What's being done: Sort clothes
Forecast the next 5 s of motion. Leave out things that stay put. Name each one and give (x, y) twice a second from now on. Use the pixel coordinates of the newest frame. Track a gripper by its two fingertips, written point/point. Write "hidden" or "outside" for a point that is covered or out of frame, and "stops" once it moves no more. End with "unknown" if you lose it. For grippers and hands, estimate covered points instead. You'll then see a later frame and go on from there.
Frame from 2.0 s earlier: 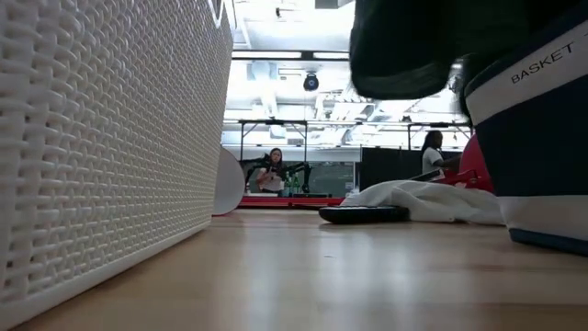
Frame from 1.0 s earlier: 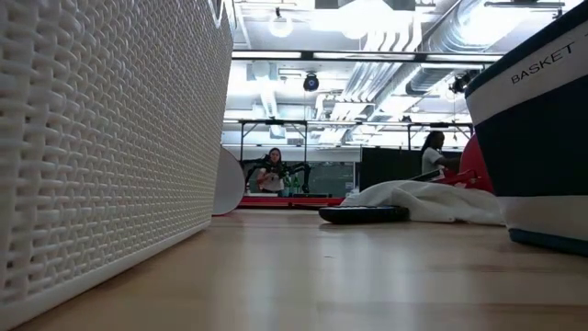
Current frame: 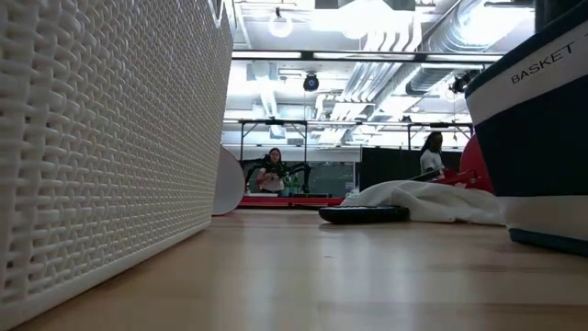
dark green garment: (560, 18) (552, 20) (544, 22) (544, 22) (555, 17) (570, 11) (505, 17) (494, 25) (489, 26) (489, 26) (526, 24)
navy and white striped basket: (542, 136) (542, 136) (542, 136) (542, 136) (542, 136) (544, 135) (536, 136) (532, 137) stops
right gripper: outside outside outside outside outside outside outside outside (359, 72)/(430, 70) (334, 132)/(411, 115) outside

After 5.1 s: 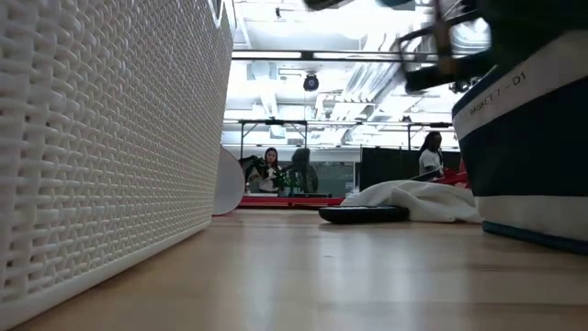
dark green garment: (535, 24) (571, 18) (573, 12) (575, 5) hidden (550, 9) (538, 15) stops
navy and white striped basket: (531, 135) (537, 131) (534, 132) (531, 133) (521, 131) stops
white sock: (424, 201) (424, 201) (424, 201) (424, 201) (424, 201) (424, 201) (424, 201) (424, 201) (416, 200) (407, 199) (386, 169)
black remote control: (364, 214) (364, 214) (364, 214) (364, 214) (364, 214) (364, 214) (364, 214) (364, 214) (362, 214) (360, 214) (350, 215)

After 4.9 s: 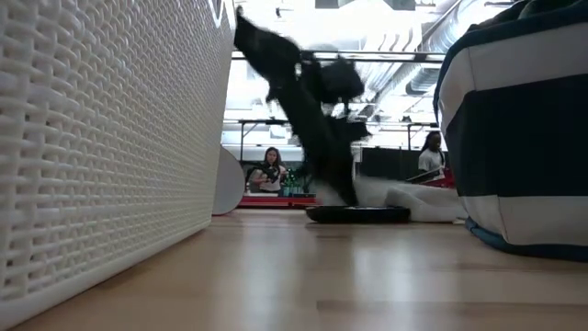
white sock: (401, 199) (345, 65) hidden hidden hidden hidden hidden hidden hidden hidden hidden
black remote control: (358, 214) (340, 215) stops
white woven plastic basket: (105, 138) (105, 138) (105, 138) (107, 131) (111, 119) (117, 114) (125, 120) (133, 125) (141, 128) (148, 130) (150, 131)

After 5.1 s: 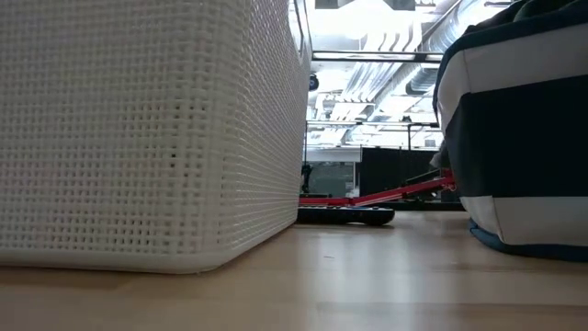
white woven plastic basket: (150, 131) (150, 131) (150, 131) (150, 131) (150, 131) (150, 131) (148, 130) (150, 130) (164, 133) stops

